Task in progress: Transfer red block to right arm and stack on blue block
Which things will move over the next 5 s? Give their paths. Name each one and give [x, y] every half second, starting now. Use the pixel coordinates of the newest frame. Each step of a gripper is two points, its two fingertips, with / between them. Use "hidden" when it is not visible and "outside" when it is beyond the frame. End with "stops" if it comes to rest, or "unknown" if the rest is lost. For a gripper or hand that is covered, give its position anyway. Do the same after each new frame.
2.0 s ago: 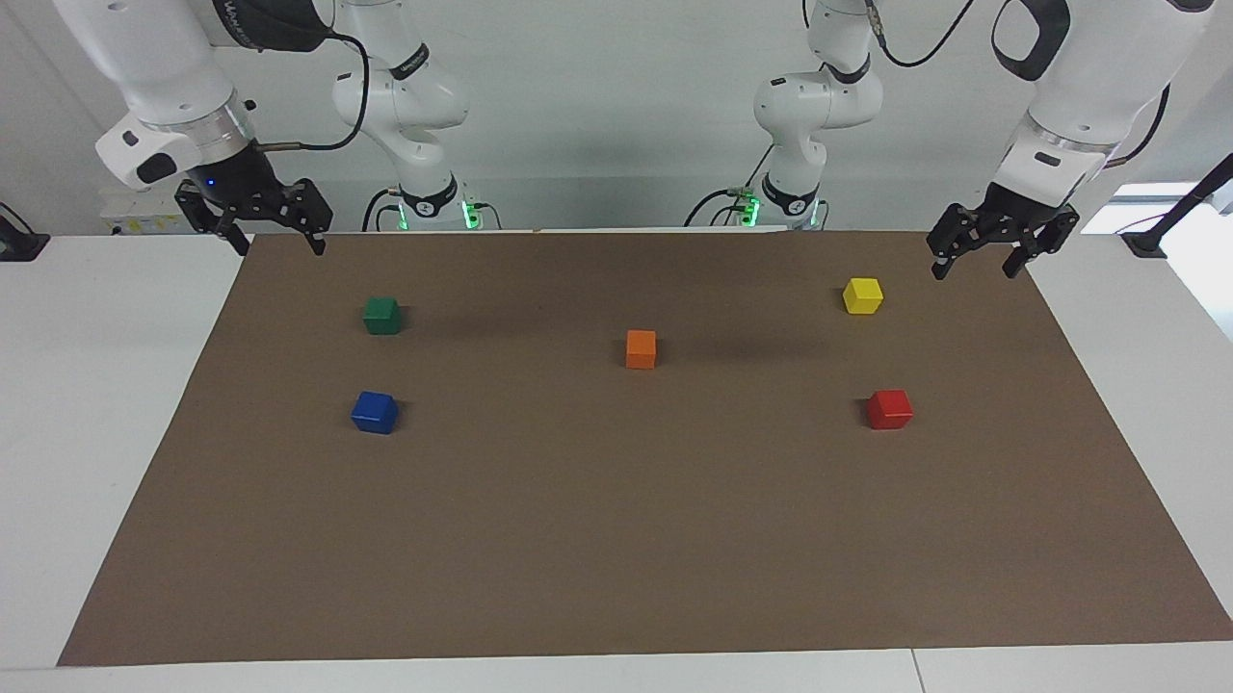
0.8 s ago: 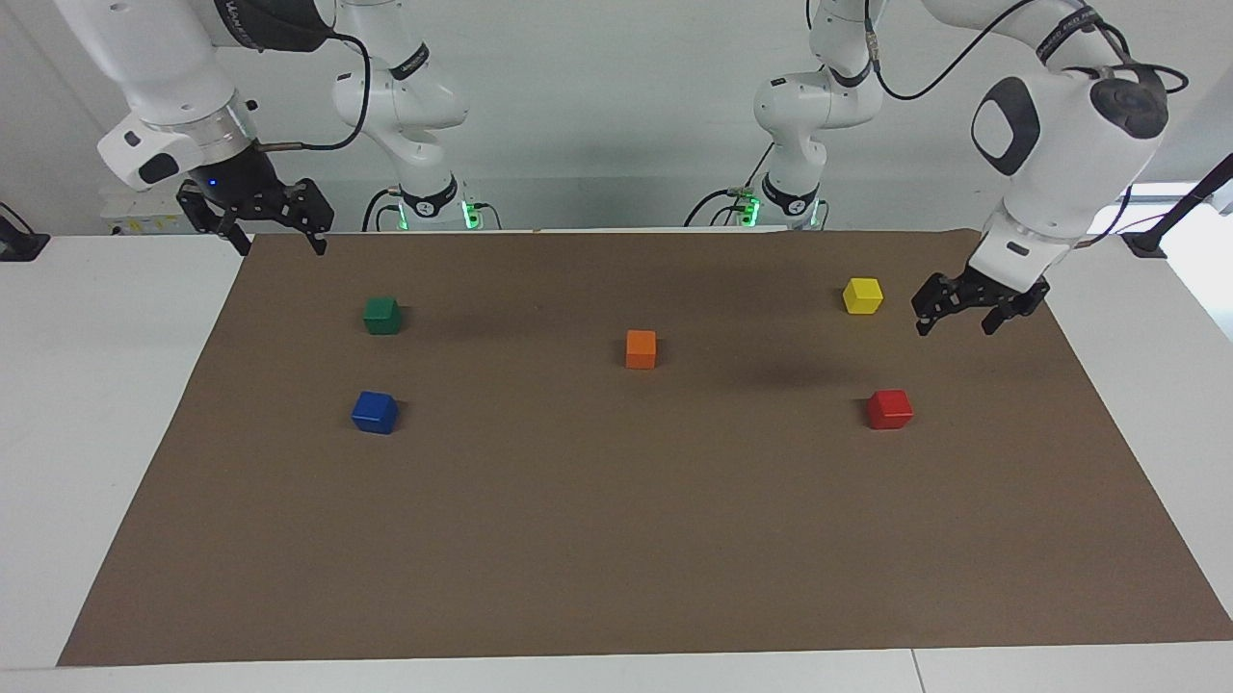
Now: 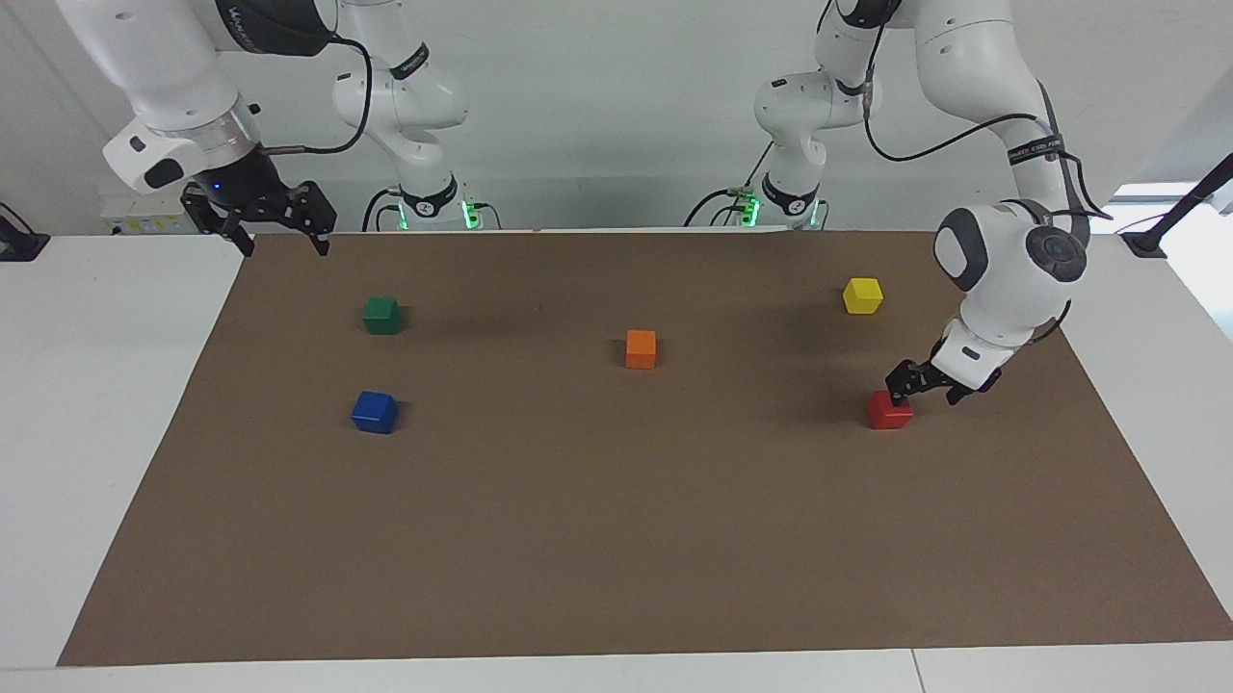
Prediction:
red block: [888, 408] [888, 408] [891, 409] [903, 375] [909, 337] [850, 258] [753, 230] [698, 244] [655, 239] [628, 230] [622, 224]
robot's left gripper: [894, 403]/[946, 401] [873, 410]/[924, 408] [874, 414]/[912, 411] [878, 401]/[906, 396] [887, 318]/[913, 308] [830, 243]/[847, 228] [752, 244]/[759, 220] [680, 266]/[676, 237] [631, 261]/[629, 234] [620, 250]/[617, 223] [612, 243]/[607, 218]
robot's right gripper: [252, 250]/[322, 250] [255, 250]/[324, 250] [310, 271]/[370, 262] [377, 281]/[409, 246] [447, 292]/[450, 248] [501, 288]/[480, 247] [553, 261]/[519, 224] [610, 244]/[572, 211] [624, 240]/[588, 208] [631, 241]/[597, 209] [638, 246]/[607, 217]

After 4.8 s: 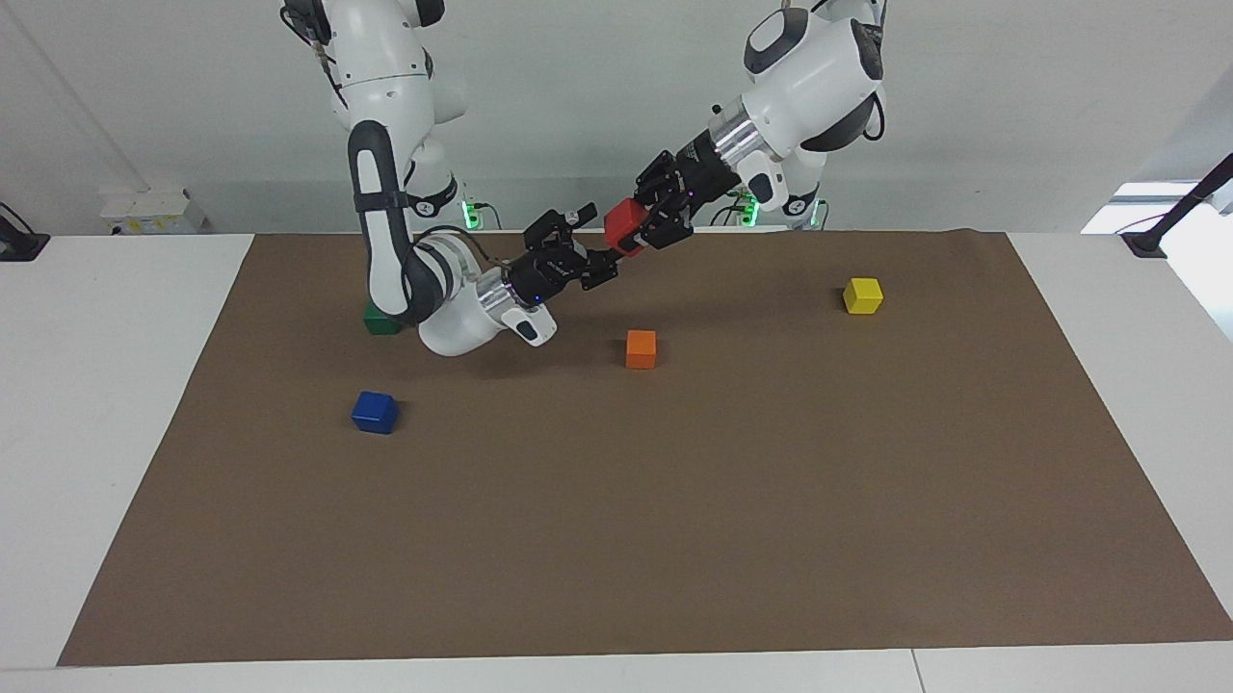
red block: [628, 227] [615, 222] [615, 222] [615, 223] [615, 229] [606, 243] [573, 256] [492, 268] [413, 290] [334, 328] [306, 362]
robot's left gripper: [623, 244]/[619, 217] [609, 243]/[604, 219] [612, 245]/[605, 220] [613, 246]/[606, 221] [615, 247]/[606, 217] [704, 253]/[680, 211] [814, 283]/[796, 250] [876, 279]/[880, 249] [910, 252]/[953, 227] [934, 263]/[993, 242] [911, 262]/[971, 244]
robot's right gripper: [632, 240]/[600, 211] [645, 244]/[617, 217] [645, 239]/[624, 221] [646, 240]/[625, 221] [645, 244]/[625, 226] [641, 253]/[621, 236] [605, 281]/[589, 266] [507, 289]/[506, 276] [410, 321]/[428, 316] [318, 347]/[350, 351] [292, 379]/[331, 384]

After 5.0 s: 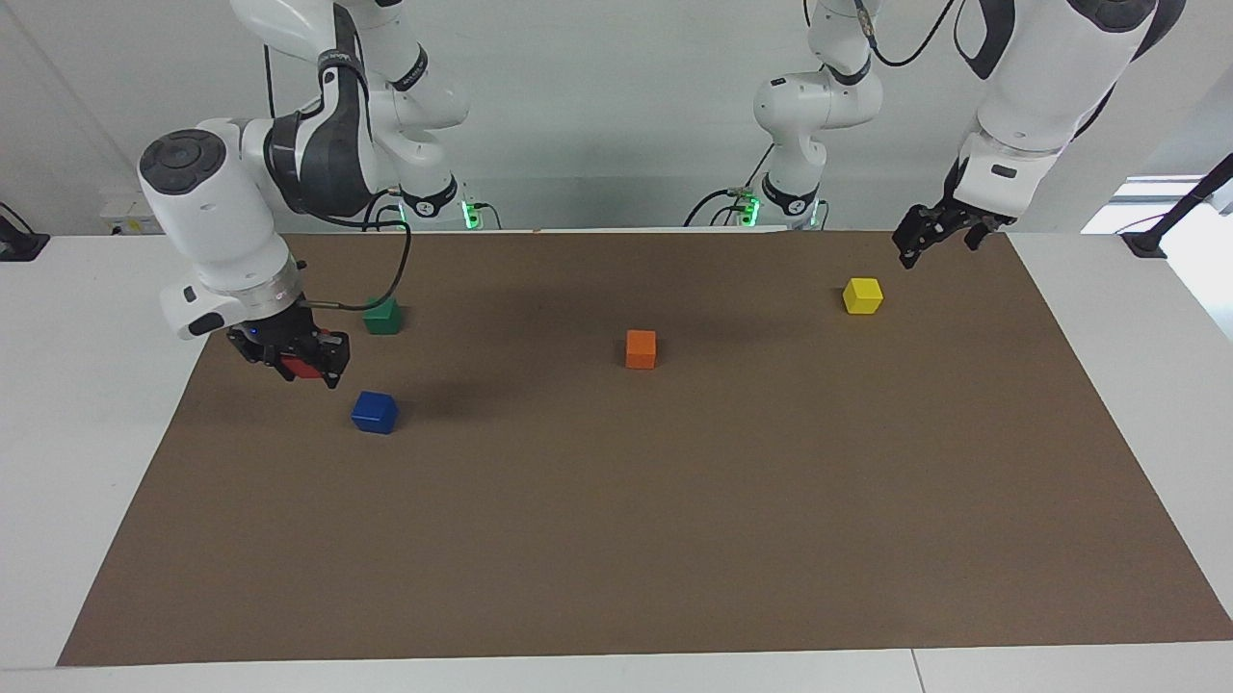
red block: [304, 360] [321, 385] [338, 408] [347, 410] [351, 402] [360, 398] stops
robot's right gripper: [294, 375]/[332, 381] [309, 403]/[346, 408] [324, 425]/[359, 429] [333, 425]/[367, 432] [335, 420]/[366, 428] [344, 417]/[375, 425] stops

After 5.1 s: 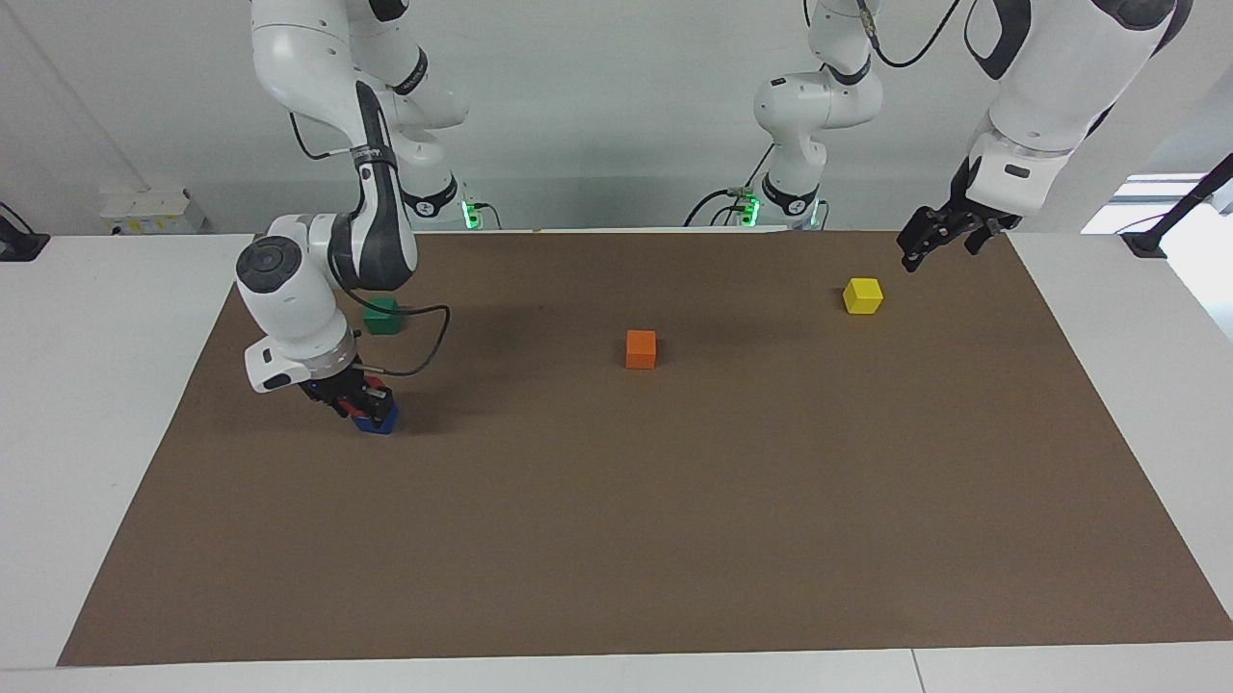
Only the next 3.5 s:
robot's right gripper: [346, 414]/[376, 423] [346, 414]/[377, 423] [334, 409]/[384, 423] [314, 401]/[368, 415] [301, 306]/[362, 313] [263, 249]/[328, 254] [241, 253]/[307, 260] [233, 253]/[300, 260]

